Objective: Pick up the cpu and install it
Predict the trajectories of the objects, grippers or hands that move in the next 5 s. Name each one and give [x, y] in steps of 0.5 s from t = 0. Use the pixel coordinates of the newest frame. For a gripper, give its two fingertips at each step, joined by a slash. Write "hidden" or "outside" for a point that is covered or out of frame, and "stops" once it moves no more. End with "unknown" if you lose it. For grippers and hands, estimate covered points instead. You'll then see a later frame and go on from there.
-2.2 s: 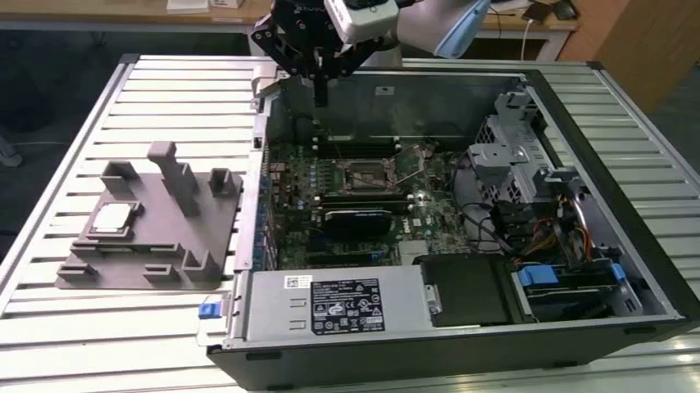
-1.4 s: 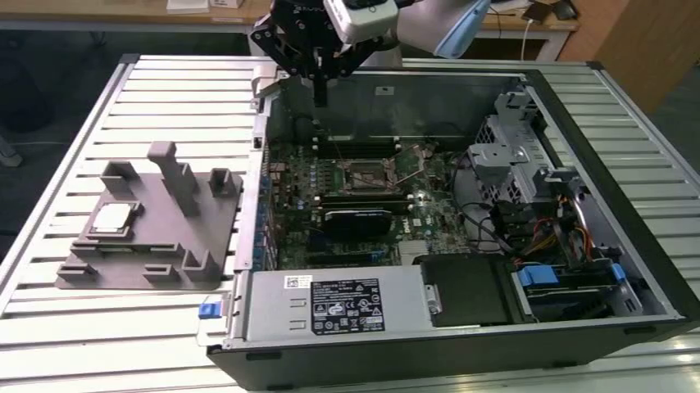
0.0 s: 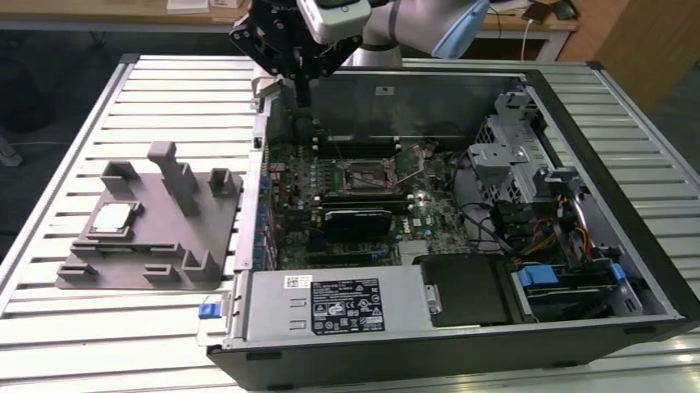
gripper: [308, 110]/[307, 110] [296, 111]/[295, 111] [286, 111]/[286, 111] [277, 112]/[277, 112] [270, 113]/[269, 113] [265, 114]/[264, 114] [260, 115]/[259, 115] [253, 116]/[252, 116] [246, 118]/[245, 118] [238, 119]/[238, 119] [232, 121]/[231, 121]

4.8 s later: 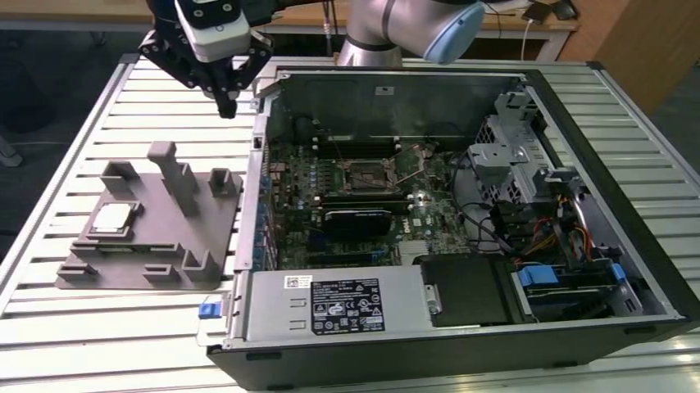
gripper: [234, 120]/[234, 120] [228, 122]/[227, 122] [221, 124]/[220, 124] [211, 126]/[211, 126] [202, 128]/[201, 128] [194, 129]/[194, 129] [186, 130]/[186, 130] [177, 132]/[177, 132] [169, 134]/[169, 134] [161, 136]/[160, 136] [153, 137]/[152, 137]

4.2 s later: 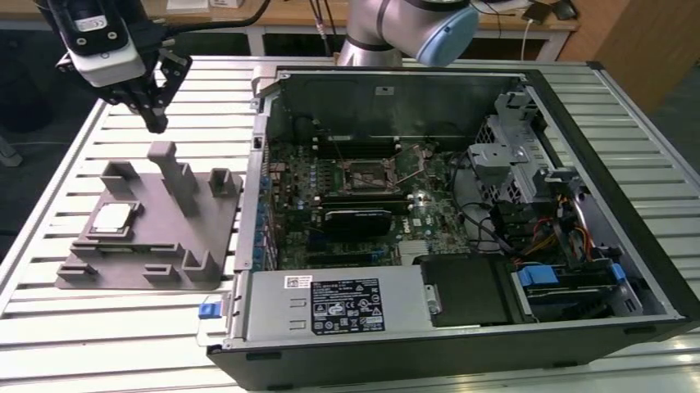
gripper: [166, 135]/[165, 135] [158, 136]/[157, 136] [150, 138]/[150, 138] [148, 142]/[147, 142] [143, 144]/[142, 144] [137, 147]/[137, 147] [132, 151]/[131, 151] [127, 154]/[126, 154] [124, 157]/[123, 157] [121, 160]/[120, 160] [118, 163]/[118, 163]

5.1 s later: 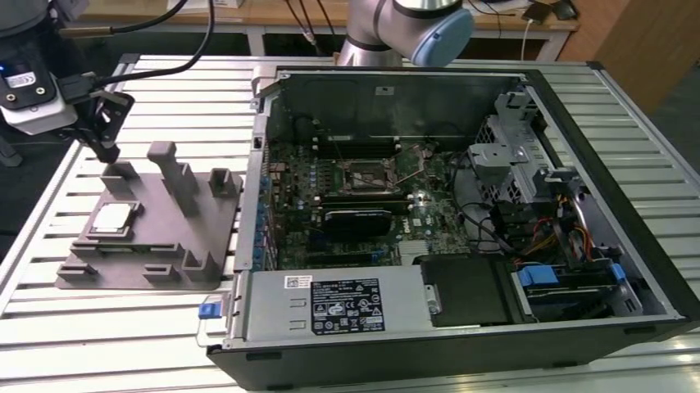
gripper: [118, 163]/[117, 163] [116, 163]/[115, 163] [116, 164]/[115, 164] [116, 166]/[116, 166] [117, 168]/[116, 168] [117, 170]/[117, 170] [117, 172]/[117, 172] [117, 173]/[117, 173] [117, 176]/[117, 176] [116, 179]/[115, 179] [113, 181]/[113, 181]

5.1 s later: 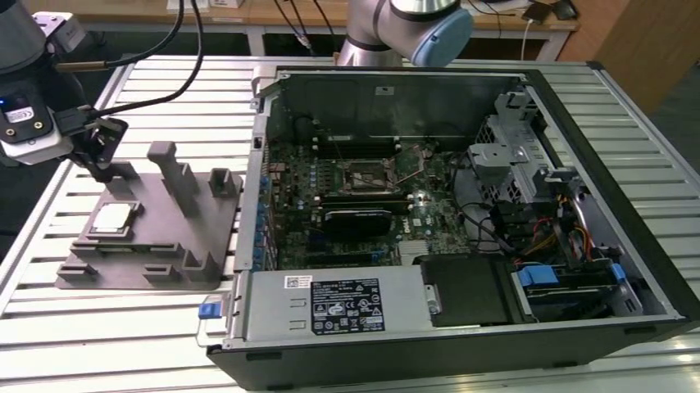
gripper: [113, 182]/[112, 182] [112, 184]/[111, 184] [112, 186]/[112, 186] [113, 189]/[112, 189] [112, 193]/[112, 193] [111, 196]/[111, 196] [110, 199]/[110, 199] [111, 203]/[110, 203] [112, 206]/[112, 206] [114, 209]/[113, 209] [115, 212]/[115, 212]

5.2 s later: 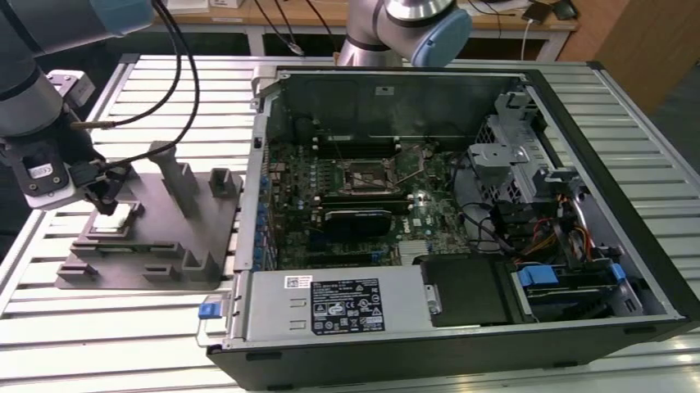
gripper: [116, 213]/[115, 213] [117, 216]/[117, 216] [118, 216]/[117, 216] [119, 218]/[118, 218] [119, 218]/[118, 218] [123, 218]/[114, 218] [131, 218]/[106, 217] [136, 217]/[99, 215] stops

